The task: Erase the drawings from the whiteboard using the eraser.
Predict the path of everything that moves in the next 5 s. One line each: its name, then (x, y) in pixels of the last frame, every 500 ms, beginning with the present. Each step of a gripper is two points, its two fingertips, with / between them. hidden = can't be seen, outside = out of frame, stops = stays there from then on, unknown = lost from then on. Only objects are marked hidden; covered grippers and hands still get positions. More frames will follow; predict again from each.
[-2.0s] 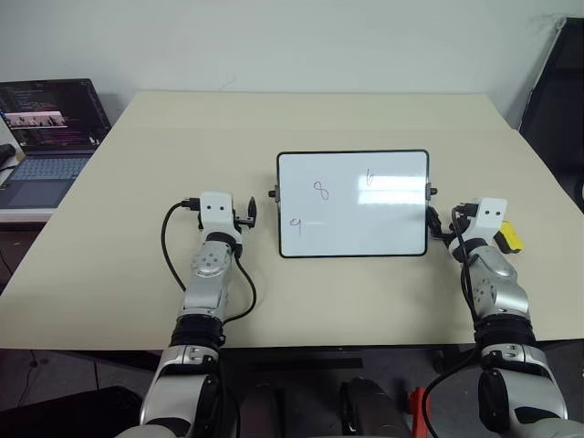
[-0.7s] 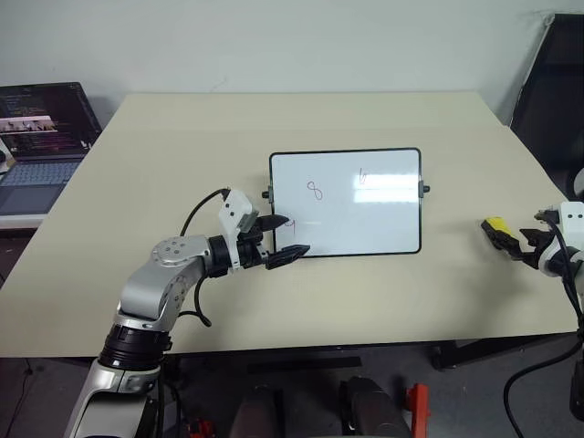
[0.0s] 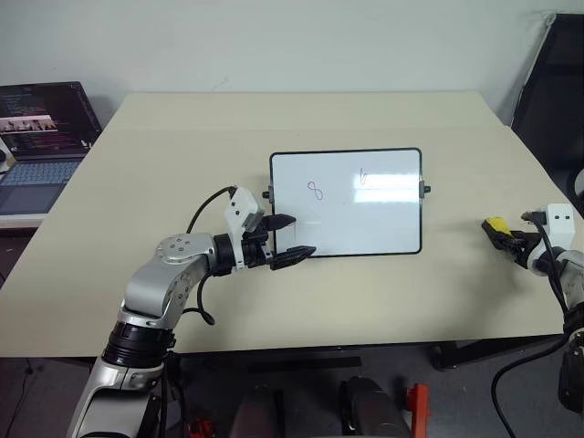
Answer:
yellow and black eraser: (498, 235) (428, 230) (358, 225) (310, 227) (303, 214) (297, 234) (310, 220) (342, 244) (450, 207) (461, 202) (460, 199)
left gripper: (297, 219)/(317, 248) (278, 231)/(298, 260) (259, 242)/(279, 271) (248, 251)/(268, 279) (256, 248)/(277, 276) (255, 245)/(277, 273) (258, 241)/(279, 268) (257, 233)/(278, 261) (245, 193)/(266, 226) (253, 191)/(273, 225) (255, 189)/(276, 224)
right gripper: (493, 236)/(505, 230) (420, 233)/(432, 224) (348, 230)/(359, 217) (300, 232)/(309, 218) (298, 220)/(304, 206) (296, 240)/(299, 225) (307, 226)/(312, 212) (337, 251)/(342, 236) (439, 216)/(453, 198) (449, 211)/(464, 193) (449, 208)/(463, 191)

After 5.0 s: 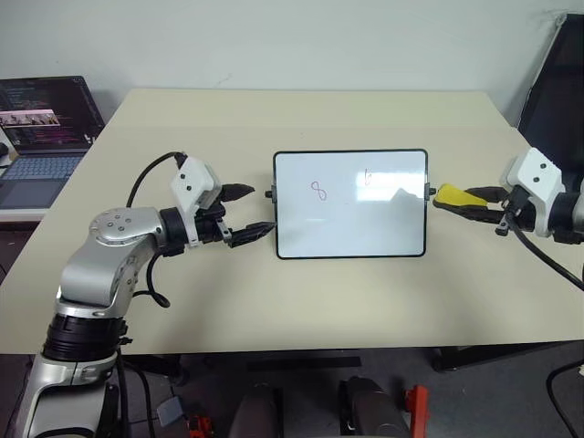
yellow and black eraser: (460, 199) (457, 195) (431, 195) (380, 206) (330, 218) (310, 216) (309, 220) (367, 193) (456, 190) (443, 186) (446, 202)
left gripper: (255, 189)/(276, 224) (243, 167)/(269, 201) (240, 164)/(267, 197) (244, 171)/(269, 204) (247, 178)/(271, 212) (251, 180)/(274, 214) (253, 181)/(276, 215) (253, 181)/(275, 216) (250, 181)/(272, 216) (254, 181)/(276, 216) (255, 181)/(276, 217)
right gripper: (449, 208)/(463, 191) (446, 204)/(460, 187) (422, 204)/(434, 187) (372, 214)/(382, 198) (322, 223)/(330, 209) (304, 222)/(311, 208) (303, 227)/(310, 212) (357, 202)/(369, 185) (446, 200)/(461, 182) (433, 196)/(448, 179) (436, 212)/(450, 194)

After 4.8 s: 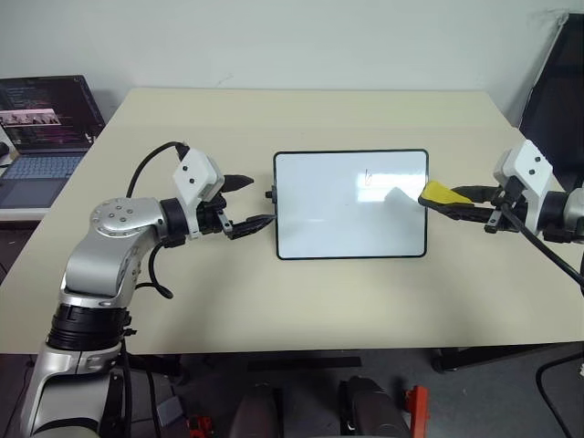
yellow and black eraser: (445, 196) (447, 210) (405, 179) (370, 191) (377, 176) (356, 210) (375, 177) (500, 177) (513, 208) (500, 231) hidden
left gripper: (255, 181)/(276, 216) (255, 181)/(277, 217) (261, 184)/(282, 219) (262, 186)/(283, 221) (262, 185)/(283, 221) (262, 184)/(283, 219) (263, 184)/(284, 220) (299, 196)/(317, 234) (310, 203)/(326, 241) (279, 180)/(303, 212) (197, 147)/(241, 153)
right gripper: (435, 206)/(450, 189) (437, 220)/(451, 203) (395, 184)/(411, 171) (360, 195)/(374, 182) (369, 182)/(384, 169) (349, 216)/(361, 202) (368, 182)/(383, 170) (493, 182)/(513, 172) (507, 213)/(524, 204) (481, 216)/(507, 206) (443, 200)/(485, 195)

